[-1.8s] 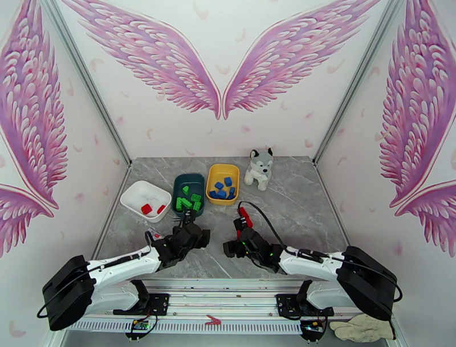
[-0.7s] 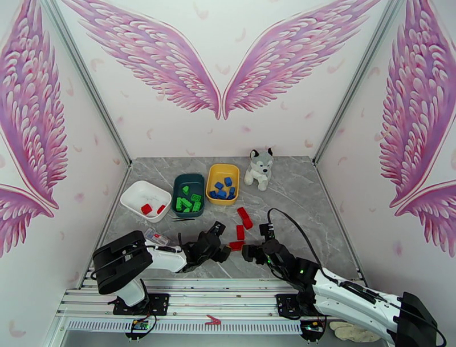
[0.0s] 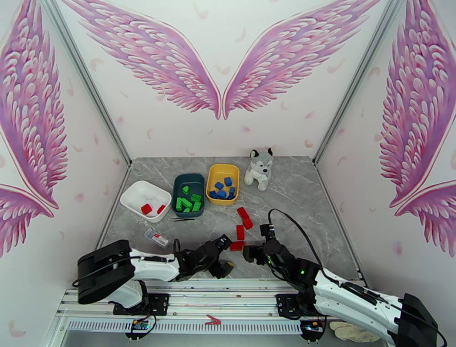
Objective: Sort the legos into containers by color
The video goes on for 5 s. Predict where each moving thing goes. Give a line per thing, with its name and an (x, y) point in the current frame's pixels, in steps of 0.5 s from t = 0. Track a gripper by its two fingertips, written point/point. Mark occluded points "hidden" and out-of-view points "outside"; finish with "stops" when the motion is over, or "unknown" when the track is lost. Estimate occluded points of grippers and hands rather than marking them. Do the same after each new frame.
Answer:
red lego brick: (237, 246) (238, 246) (237, 245) (206, 227) (181, 212) hidden hidden (154, 207) stops
left gripper: (214, 245)/(231, 265) (229, 239)/(242, 254) (233, 240)/(240, 251) (201, 225)/(210, 231) (170, 211)/(182, 214) (149, 205)/(162, 207) (153, 204)/(169, 206) (176, 217)/(201, 221) (199, 229)/(225, 234) (207, 229)/(232, 236) (216, 228)/(240, 234)
right gripper: (246, 258)/(245, 248) (248, 258)/(247, 248) (247, 258)/(246, 248) (228, 250)/(227, 240) (212, 242)/(211, 233) (207, 238)/(205, 229) (210, 240)/(209, 230) (222, 245)/(221, 235) (231, 246)/(230, 236) (237, 246)/(237, 237) (246, 246)/(246, 237)

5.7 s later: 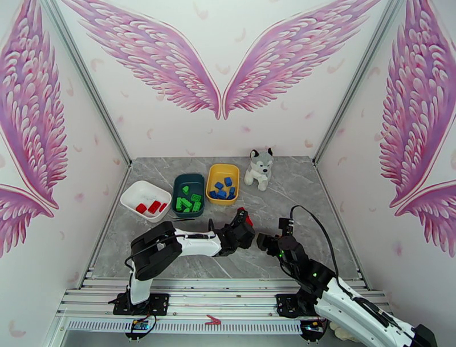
red lego brick: hidden hidden hidden (168, 200) (163, 204) (156, 208) (150, 213) (148, 213) (148, 213) hidden hidden
red lego brick: (247, 223) (247, 223) (247, 223) (247, 223) hidden hidden hidden hidden hidden hidden (161, 207)
left gripper: (229, 226)/(251, 233) (234, 227)/(249, 234) (233, 223)/(244, 230) (174, 205)/(185, 208) (165, 207)/(179, 210) (167, 214)/(186, 216) (170, 221)/(193, 223) (171, 221)/(197, 223) (163, 217)/(192, 218) (129, 201)/(160, 204) (122, 205)/(154, 206)
right gripper: (259, 246)/(260, 236) (259, 247)/(260, 237) (256, 247)/(256, 238) (242, 244)/(242, 235) (240, 240)/(241, 231) (240, 236)/(243, 226) (240, 231)/(246, 222) (239, 231)/(244, 222) (229, 230)/(233, 221) (188, 218)/(190, 210) (164, 204)/(166, 196)

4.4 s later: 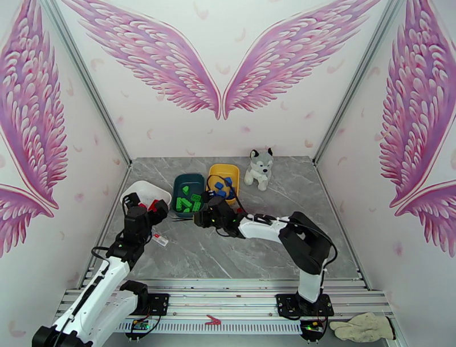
red lego brick: (241, 213) hidden hidden hidden (238, 210) (236, 212) (234, 215) (196, 206) (168, 202) hidden (150, 205)
left gripper: (132, 201)/(162, 204) (118, 203)/(150, 204) (141, 213)/(171, 215) (164, 223)/(193, 225) (180, 229)/(208, 232) (171, 220)/(199, 224) (161, 212)/(190, 215) (138, 205)/(169, 208) (126, 200)/(157, 203) (116, 196)/(147, 195) (123, 215)/(155, 208)
right gripper: (195, 222)/(197, 213) (159, 202)/(160, 194) (185, 210)/(187, 202) (211, 218)/(214, 209) (232, 225)/(236, 215) (231, 224)/(235, 214) (230, 223)/(234, 213) (194, 214)/(196, 203) (161, 202)/(163, 192) (186, 200)/(186, 189) (236, 202)/(247, 196)

